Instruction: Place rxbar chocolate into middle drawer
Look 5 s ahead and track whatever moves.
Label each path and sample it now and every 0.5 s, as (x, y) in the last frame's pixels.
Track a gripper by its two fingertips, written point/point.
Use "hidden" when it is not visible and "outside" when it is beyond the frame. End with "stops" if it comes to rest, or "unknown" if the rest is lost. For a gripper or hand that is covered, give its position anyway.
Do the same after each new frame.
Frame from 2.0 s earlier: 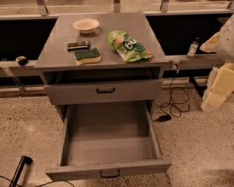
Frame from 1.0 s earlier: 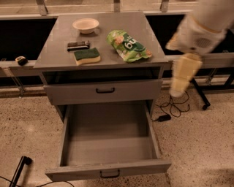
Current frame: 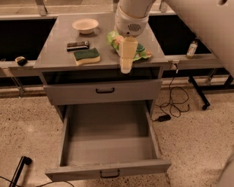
robot gripper with yellow fingers: (125, 71)/(116, 29) (117, 61)/(107, 16) (104, 47)/(100, 3) (88, 42)/(89, 6) (76, 41)/(81, 15) (73, 41)/(77, 21) (74, 46)/(76, 25) (73, 48)/(76, 27) (73, 49)/(76, 28) (73, 50)/(76, 30) (72, 52)/(76, 32)

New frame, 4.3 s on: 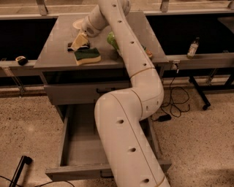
black rxbar chocolate bar: (79, 46) (79, 46) (79, 46) (79, 46) (76, 47) (69, 51) (66, 50) (65, 46) (74, 51) stops
robot gripper with yellow fingers: (73, 50)/(76, 29) (72, 52)/(76, 31) (72, 54)/(76, 33) (72, 56)/(76, 35) (72, 56)/(75, 41) (70, 55)/(72, 47) (67, 48)/(68, 44) (65, 44)/(67, 41) (68, 37)/(69, 34) (72, 42)/(73, 39) (71, 44)/(73, 38)

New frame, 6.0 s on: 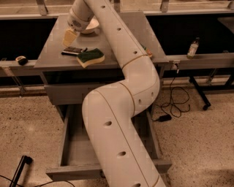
black rxbar chocolate bar: (74, 51) (74, 51) (74, 51) (74, 51) (75, 51) (75, 51) (75, 50) (63, 45) (51, 41) (47, 48) (49, 50)
robot gripper with yellow fingers: (64, 46)/(68, 30) (61, 51)/(68, 31) (63, 53)/(72, 33) (67, 55)/(73, 40) (73, 55)/(75, 49) (74, 55)/(75, 49) (73, 54)/(75, 49) (62, 48)/(64, 43) (51, 44)/(52, 39) (48, 51)/(49, 46) (50, 54)/(51, 48)

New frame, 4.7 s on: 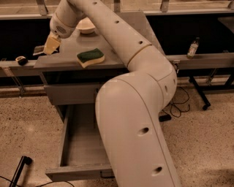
black rxbar chocolate bar: (46, 50) (51, 50) (34, 39) (19, 32) (24, 53) (34, 78) (57, 102) (57, 104) (68, 115) (84, 132) (95, 135)
robot gripper with yellow fingers: (46, 54)/(48, 48) (51, 54)/(53, 48) (33, 47)/(36, 38) (18, 43)/(22, 31) (24, 62)/(30, 48) (33, 86)/(42, 69) (56, 109)/(64, 92) (57, 110)/(64, 94) (67, 121)/(74, 107) (83, 137)/(89, 125) (94, 139)/(100, 129)

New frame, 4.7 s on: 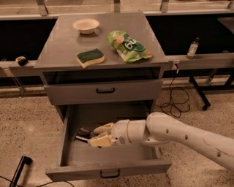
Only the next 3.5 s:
black rxbar chocolate bar: (89, 137) (98, 134) (107, 131) (114, 130) (117, 136) (118, 136) (120, 139) (123, 142)
robot gripper with yellow fingers: (88, 142)/(94, 131) (97, 138)/(103, 129) (106, 134)/(111, 126) (113, 133)/(118, 126) (117, 138)/(120, 130) (118, 139)/(120, 131) (118, 140)/(122, 129) (118, 141)/(124, 127)

